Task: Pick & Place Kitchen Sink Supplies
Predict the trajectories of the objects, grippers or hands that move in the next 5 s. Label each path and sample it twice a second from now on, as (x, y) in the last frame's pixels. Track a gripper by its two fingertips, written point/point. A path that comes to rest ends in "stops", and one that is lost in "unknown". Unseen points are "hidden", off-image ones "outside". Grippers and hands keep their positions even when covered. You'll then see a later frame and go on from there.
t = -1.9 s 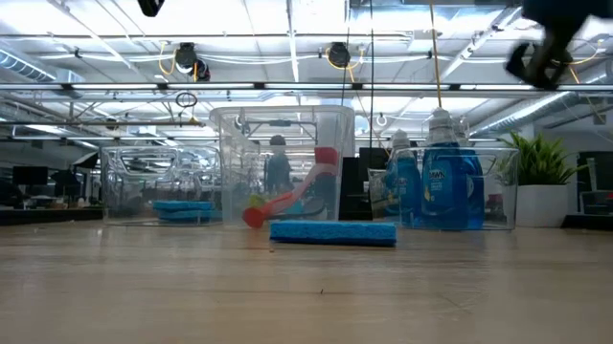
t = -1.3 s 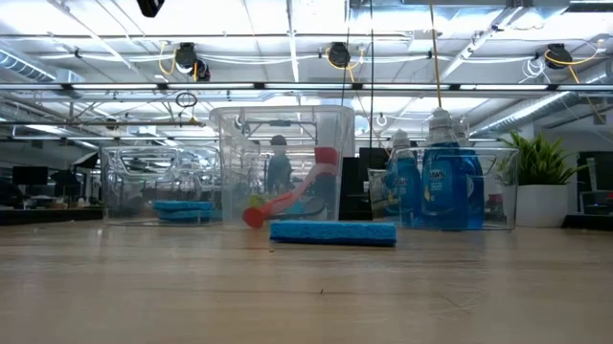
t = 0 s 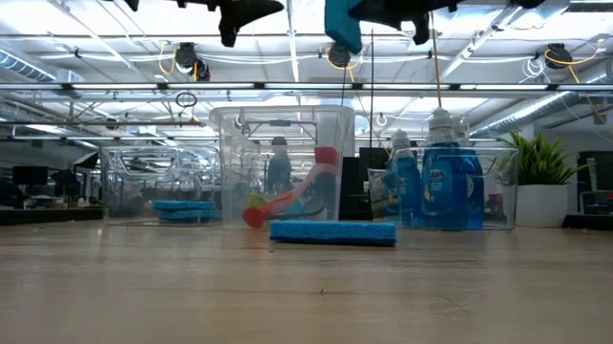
blue sponge: (343, 19) (329, 31) (330, 32) (329, 32) (329, 33) (300, 57) (269, 73) (232, 76) (196, 102) (188, 138) (188, 158)
robot's left gripper: (283, 4)/outside (302, 23)/outside (310, 32)/(317, 10) (316, 42)/(326, 22) (322, 35)/(323, 34) (307, 59)/(307, 59) (263, 77)/(264, 77) (228, 75)/(228, 74) (201, 95)/(202, 95) (186, 134)/(186, 133) (187, 158)/(188, 157)
robot's right gripper: (355, 14)/(355, 14) (343, 26)/(343, 26) (343, 29)/(343, 29) (339, 26)/(339, 26) (339, 27)/(340, 27) (342, 16)/(350, 25) outside/(379, 8) outside outside outside/(467, 6) outside

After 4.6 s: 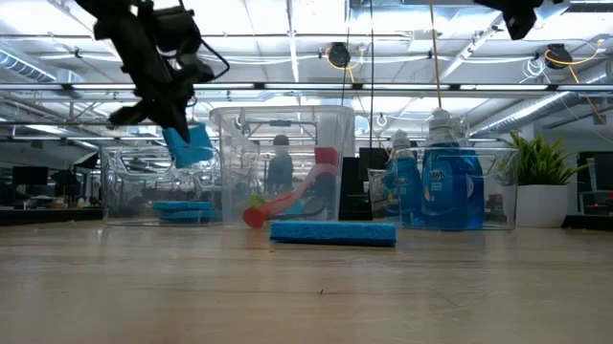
blue sponge: (188, 145) (189, 161) (189, 177) (185, 187) (178, 192) (172, 196) stops
robot's left gripper: (187, 142)/(188, 142) (186, 159)/(187, 159) (191, 179)/(191, 178) (188, 183)/(194, 178) (188, 180)/(202, 167) (188, 149)/(199, 136) (199, 90)/(204, 75) (218, 27)/(219, 9) (238, 11)/outside (277, 21)/(283, 4) (286, 67)/(294, 48)

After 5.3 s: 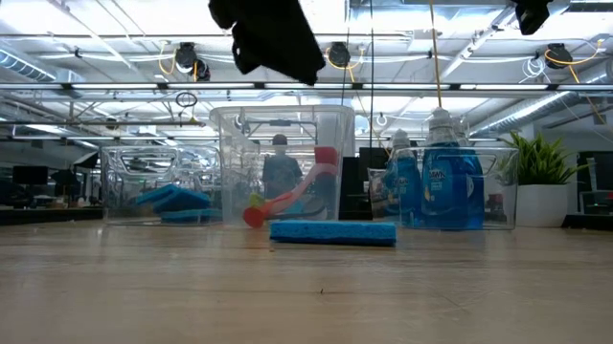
robot's left gripper: (316, 79)/(319, 64) (318, 103)/(324, 81) (330, 134)/(334, 117) (338, 173)/(341, 168) (346, 187)/(350, 187) (335, 230)/(340, 243) (332, 245)/(334, 247) (331, 237)/(331, 236) (338, 1)/(338, 0) outside outside

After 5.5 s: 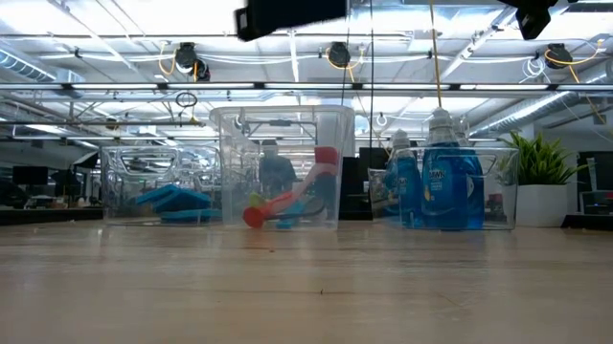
blue sponge: (299, 1) (224, 52) (187, 92) (183, 139) (183, 173) (183, 190) (186, 191) stops
tall clear bin of dish brushes: (282, 167) (282, 167) (282, 167) (282, 167) (284, 167) (289, 167) (292, 167) stops
robot's left gripper: outside (221, 63)/(221, 63) (202, 81)/(202, 81) (205, 138)/(205, 138) (201, 168)/(201, 168) (205, 186)/(206, 186) (205, 169)/(220, 163) (217, 76)/(225, 48) outside outside outside
robot's right gripper: outside outside outside outside outside outside outside outside outside outside/(489, 5) outside/(509, 18)

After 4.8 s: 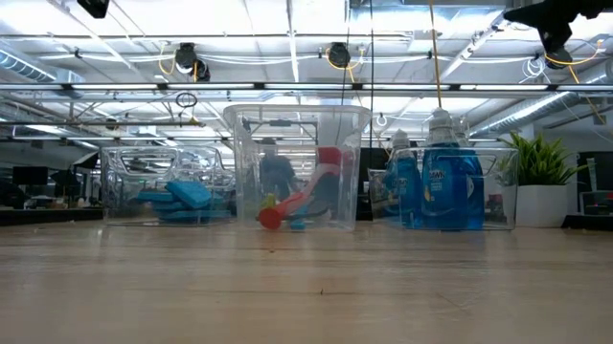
robot's left gripper: outside (134, 10)/outside (137, 34)/(114, 6) (149, 70)/(128, 46) (150, 88)/(130, 66) stops
robot's right gripper: outside/(503, 16) (511, 18)/(502, 37) (505, 38)/(498, 56) (492, 75)/(484, 91) (484, 91)/(477, 106) stops

